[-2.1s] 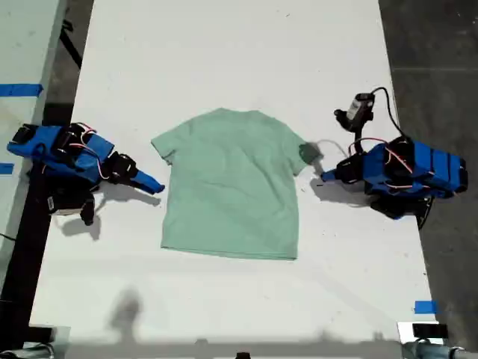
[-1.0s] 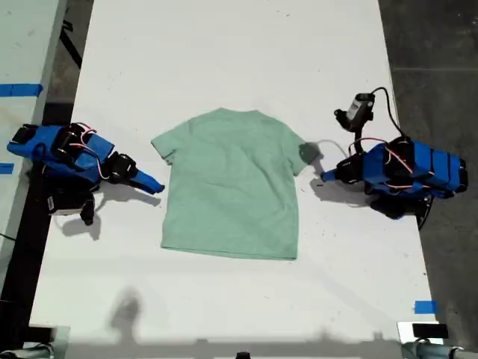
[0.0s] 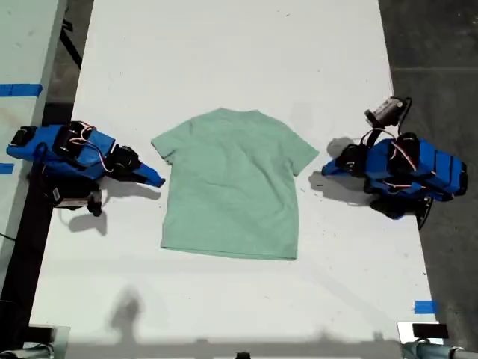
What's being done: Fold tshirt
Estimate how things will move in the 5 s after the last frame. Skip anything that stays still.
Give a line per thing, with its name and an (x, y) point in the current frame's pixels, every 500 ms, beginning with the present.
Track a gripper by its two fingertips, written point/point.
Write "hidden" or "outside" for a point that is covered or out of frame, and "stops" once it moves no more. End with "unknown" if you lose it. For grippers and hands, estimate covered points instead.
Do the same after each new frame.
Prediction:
robot's left gripper: (163, 184)/(163, 184) (157, 155)/(157, 155) (143, 111)/(143, 111) (147, 111)/(153, 111) (146, 110)/(155, 109) (146, 111)/(155, 110) (147, 114)/(156, 113) (148, 115)/(157, 114) (149, 116)/(157, 116) (149, 117)/(163, 116) (156, 118)/(175, 115)
robot's right gripper: (324, 172)/(324, 172) (330, 153)/(330, 153) (335, 133)/(335, 133) (334, 130)/(318, 133) (328, 135)/(308, 139) (322, 152)/(306, 155) (318, 148)/(317, 149) (313, 137)/(313, 137) (262, 141)/(261, 141) (252, 143)/(233, 150) (287, 126)/(274, 130)

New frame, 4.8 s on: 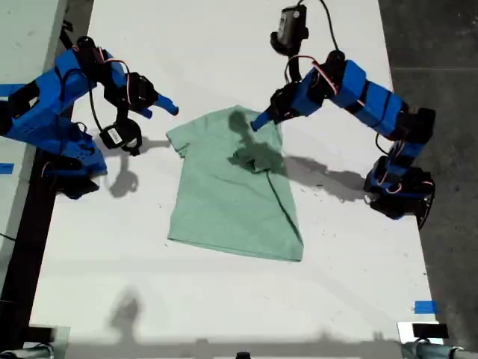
green t-shirt: (235, 185) (235, 185) (228, 180) (221, 176) (211, 170) (218, 172) (223, 174) stops
robot's left gripper: (153, 117)/(170, 115) (159, 125)/(180, 123) (164, 142)/(181, 143) (165, 136)/(166, 136) (162, 115)/(162, 115) (206, 125)/(206, 125) (230, 129)/(240, 130) (197, 124)/(213, 125) (156, 165)/(172, 165) (151, 179)/(166, 179) (150, 182)/(165, 183)
robot's right gripper: (272, 120)/(257, 125) (299, 132)/(287, 135) (312, 135)/(302, 137) (317, 140)/(307, 142) (318, 141)/(308, 143) (317, 143)/(307, 145) (315, 147)/(305, 149) (313, 156)/(303, 159) (300, 173)/(286, 179) (297, 199)/(277, 208) (286, 212)/(274, 217)

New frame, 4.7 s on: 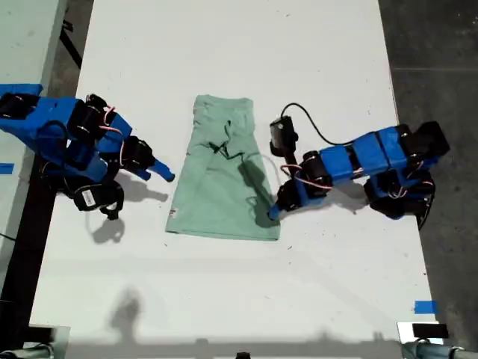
robot's left gripper: (151, 180)/(166, 180) (150, 183)/(164, 184) (149, 183)/(163, 184) (151, 184)/(165, 185) (154, 185)/(168, 186) (155, 186)/(169, 187) (163, 188)/(176, 189) (190, 225)/(204, 227) (196, 236)/(197, 236) (203, 233)/(204, 233) (208, 232)/(222, 237)
robot's right gripper: (294, 205)/(276, 214) (285, 213)/(274, 217) (280, 219)/(279, 220) (293, 216)/(292, 217) (249, 223)/(248, 223) (253, 222)/(238, 229) (266, 206)/(252, 213) (267, 205)/(253, 212) (269, 206)/(255, 213) stops

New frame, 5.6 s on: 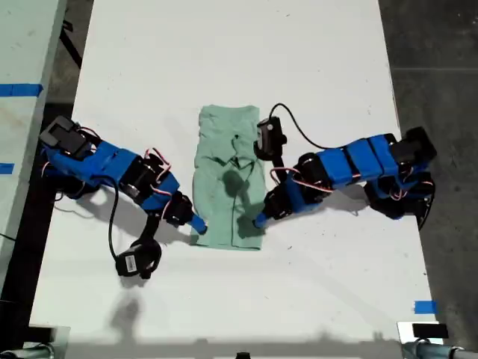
green t-shirt: (229, 178) (229, 178) (229, 178) (229, 178) (230, 181) (235, 174) (236, 162) (236, 159) stops
robot's left gripper: (182, 227)/(198, 231) (191, 236)/(208, 241) (191, 238)/(207, 242) (198, 241)/(213, 245) (202, 244)/(203, 244) (200, 244)/(201, 245) (216, 150)/(217, 150) (198, 93)/(219, 91) (164, 94)/(176, 89) (165, 181)/(165, 181) (162, 184)/(165, 182)
robot's right gripper: (274, 214)/(260, 221) (268, 221)/(253, 229) (258, 228)/(243, 236) (256, 231)/(243, 238) (254, 236)/(253, 237) (252, 232)/(251, 233) (248, 160)/(247, 160) (289, 108)/(263, 110) (334, 117)/(315, 115) (326, 177)/(326, 177) (323, 182)/(322, 182)

